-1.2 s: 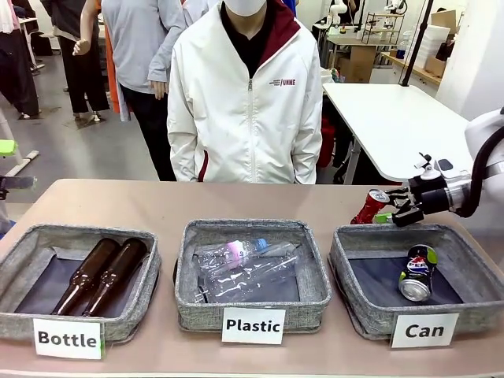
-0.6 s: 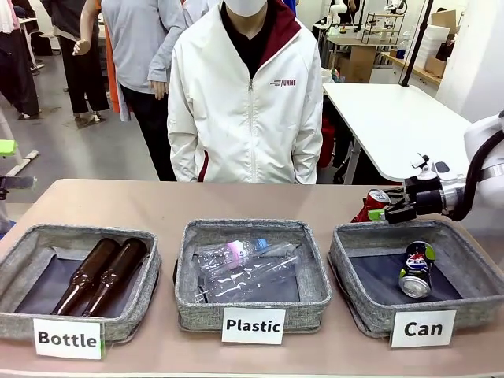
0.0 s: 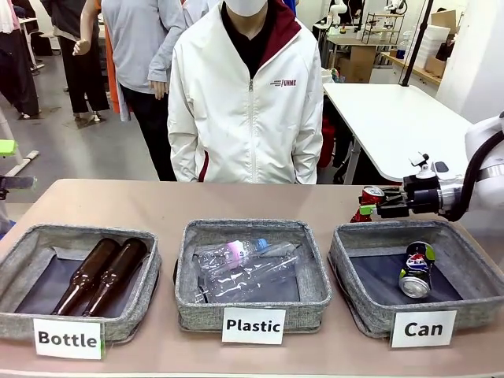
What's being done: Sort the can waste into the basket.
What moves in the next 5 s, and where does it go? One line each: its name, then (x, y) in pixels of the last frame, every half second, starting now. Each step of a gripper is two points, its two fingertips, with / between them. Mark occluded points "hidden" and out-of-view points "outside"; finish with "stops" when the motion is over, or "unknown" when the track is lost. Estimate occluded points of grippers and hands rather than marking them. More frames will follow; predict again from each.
crushed red soda can: (366, 209) (376, 208) (417, 156) (476, 188) (454, 220) (438, 240) (425, 254) (392, 290) stops
right gripper: (361, 210)/(362, 197) (364, 206)/(365, 199) (397, 154)/(400, 148) (448, 194)/(451, 183) (429, 235)/(428, 222) (422, 254)/(416, 235) (424, 259)/(411, 231) (428, 256)/(410, 229) (421, 232)/(405, 219) (409, 198)/(400, 204) (396, 165)/(395, 190)

